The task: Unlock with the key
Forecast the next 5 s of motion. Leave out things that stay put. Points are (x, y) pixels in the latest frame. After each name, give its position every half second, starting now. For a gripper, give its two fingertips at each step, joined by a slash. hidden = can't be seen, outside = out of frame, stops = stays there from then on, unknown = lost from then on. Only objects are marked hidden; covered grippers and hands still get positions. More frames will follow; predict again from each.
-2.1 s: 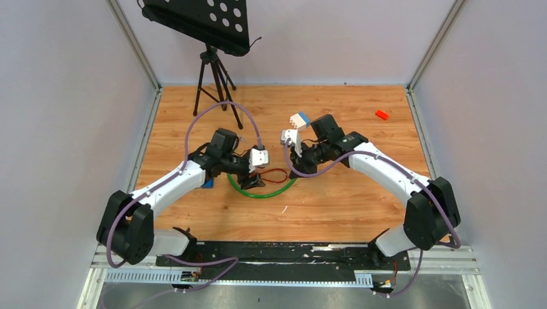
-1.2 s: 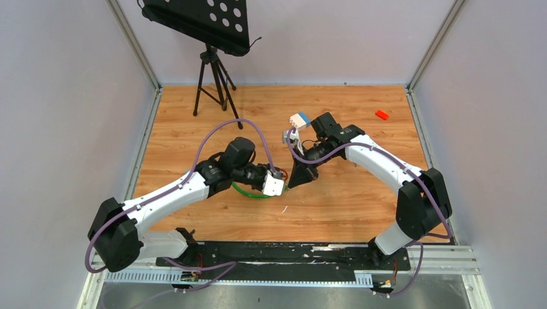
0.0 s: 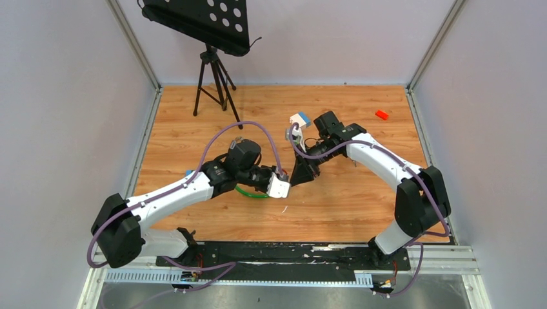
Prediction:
small silver keys: hidden hidden (288, 170) (293, 163) (293, 162) (294, 161) (294, 159) (293, 158) (293, 165) (294, 178) (295, 179)
robot's left gripper: (286, 184)/(286, 184) (281, 177)/(281, 177) (283, 170)/(283, 170) (293, 164)/(293, 164) (294, 163)/(294, 163) (292, 162)/(292, 162) (291, 162)/(291, 162) (288, 160)/(288, 160) (291, 167)/(291, 167) (293, 178)/(293, 178) (293, 179)/(293, 179)
robot's right gripper: (291, 184)/(291, 181) (294, 174)/(295, 164) (292, 170)/(298, 157) (292, 169)/(298, 156) (293, 166)/(295, 161) (294, 166)/(294, 165) (294, 164)/(294, 164) (297, 163)/(299, 160) (298, 163)/(300, 156) (294, 175)/(294, 166) (295, 178)/(295, 174)

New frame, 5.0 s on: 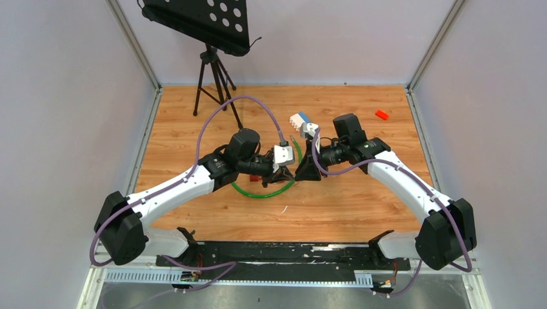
red cable padlock: (268, 176) (268, 176) (268, 176) (268, 176) (268, 176) (269, 169) (273, 164) (277, 166) (280, 171) (281, 170) hidden
small silver keys: (295, 179) (295, 180) (296, 180) (303, 179) (308, 175) (311, 173) (312, 173) (312, 173) (312, 173) (318, 169) (333, 164)
robot's left gripper: (293, 179)/(293, 179) (293, 179)/(293, 179) (290, 173)/(291, 184) (264, 159)/(267, 182) (258, 161)/(257, 181) (255, 169)/(256, 176) (263, 170)/(274, 178) (263, 176)/(276, 184) (274, 186)/(283, 193) (277, 169)/(278, 187) (290, 173)/(275, 185)
robot's right gripper: (295, 178)/(295, 174) (295, 177)/(295, 177) (295, 177)/(295, 176) (305, 171)/(305, 170) (309, 168)/(309, 168) (310, 168)/(310, 168) (310, 168)/(310, 168) (310, 168)/(311, 167) (311, 168)/(311, 167) (317, 163)/(317, 163) (331, 158)/(332, 158)

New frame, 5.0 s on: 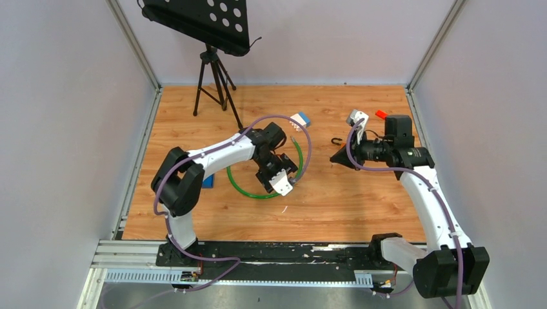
robot's left gripper: (289, 173)/(274, 185) (288, 184)/(272, 188) (282, 184)/(274, 187) (282, 181)/(275, 186) (284, 174)/(278, 182) (279, 186)/(274, 193) stops
robot's right gripper: (331, 158)/(331, 158) (334, 160)/(334, 160) (335, 161)/(335, 161) (334, 164)/(334, 163) (311, 179)/(311, 179) (292, 191)/(291, 190) (287, 191)/(287, 191) stops

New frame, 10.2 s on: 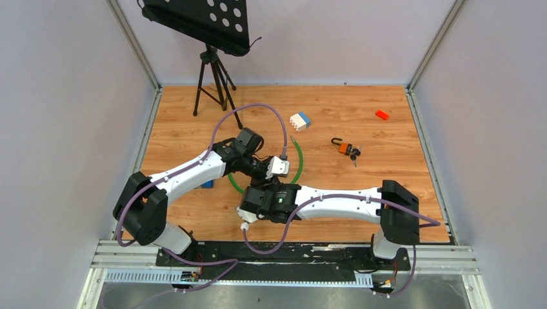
red cable padlock: hidden hidden hidden hidden (263, 190) (261, 191) (260, 188) hidden hidden hidden (262, 173)
robot's left gripper: (278, 183)/(277, 191) (278, 182)/(277, 190) (284, 175)/(281, 184) (277, 188)/(273, 196) (273, 200)/(268, 207) (272, 201)/(267, 207) (269, 199)/(264, 205) (275, 185)/(272, 193) (280, 171)/(278, 180) (292, 152)/(290, 171) (305, 168)/(304, 176)
robot's right gripper: (282, 187)/(281, 187) (284, 189)/(284, 189) (285, 187)/(285, 186) (303, 179)/(303, 178) (300, 180)/(300, 180) (297, 185)/(297, 185) (295, 188)/(295, 188) (307, 179)/(307, 178) (318, 177)/(318, 176) (313, 174)/(313, 173) (309, 171)/(309, 171)

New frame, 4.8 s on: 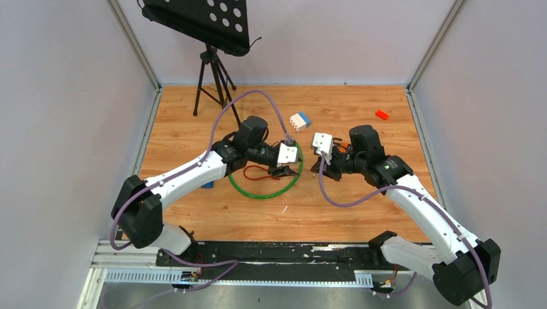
small silver keys: (313, 174) (311, 175) (310, 176) (310, 176) (310, 179) (309, 178) (309, 177) (309, 178) (306, 182) stops
robot's left gripper: (301, 162)/(299, 175) (306, 170)/(305, 177) (309, 175)/(309, 175) (309, 175)/(309, 175) (309, 177)/(309, 177) (309, 176)/(309, 176) (310, 175)/(310, 175) (308, 177)/(308, 177) (306, 178)/(306, 178) stops

